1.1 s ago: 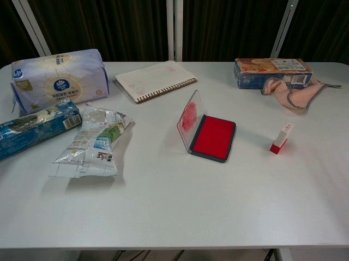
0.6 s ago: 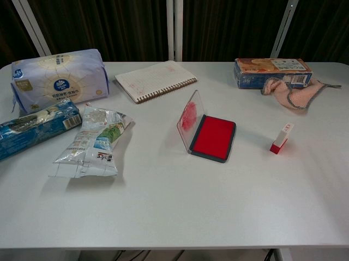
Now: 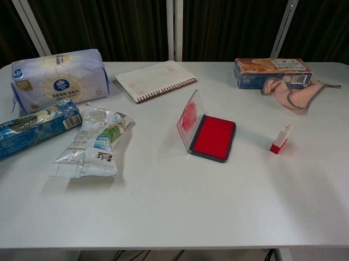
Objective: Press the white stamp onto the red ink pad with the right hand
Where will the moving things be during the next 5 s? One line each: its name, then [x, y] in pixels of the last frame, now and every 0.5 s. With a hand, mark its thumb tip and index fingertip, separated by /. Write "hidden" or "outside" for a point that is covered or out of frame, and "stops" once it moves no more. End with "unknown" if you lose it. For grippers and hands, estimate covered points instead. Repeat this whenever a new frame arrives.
white stamp with red base: [282, 138] [282, 138] [282, 138] [282, 138] [281, 138] [280, 137] [279, 136] [279, 131] [259, 121] [231, 120] [223, 125]
silver and black robot hand: outside [319, 128]/[269, 92] [303, 137]/[269, 112] [293, 138]/[274, 122] [286, 138]/[274, 127] [284, 138]/[275, 129] [282, 137]/[275, 129] [281, 133]/[275, 125] [261, 121]/[255, 112] [231, 120]/[226, 111] [222, 123]/[216, 115]

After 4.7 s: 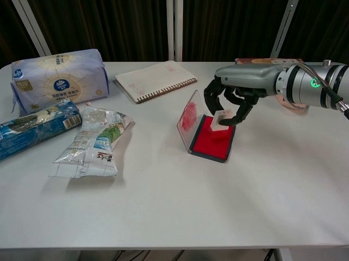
white stamp with red base: [221, 124] [224, 125] [225, 125] [224, 125] [232, 107] [264, 114] [282, 133] [282, 138] [281, 139] [281, 138] [278, 135]
silver and black robot hand: [220, 122]/[215, 114] [223, 124]/[217, 116] [224, 125]/[218, 117] [223, 126]/[217, 118] [230, 108]/[224, 98] [264, 114]/[258, 104] [282, 133]/[276, 124] [282, 138]/[276, 130] [282, 139]/[276, 131] [283, 139]/[274, 131] [283, 135]/[267, 127]

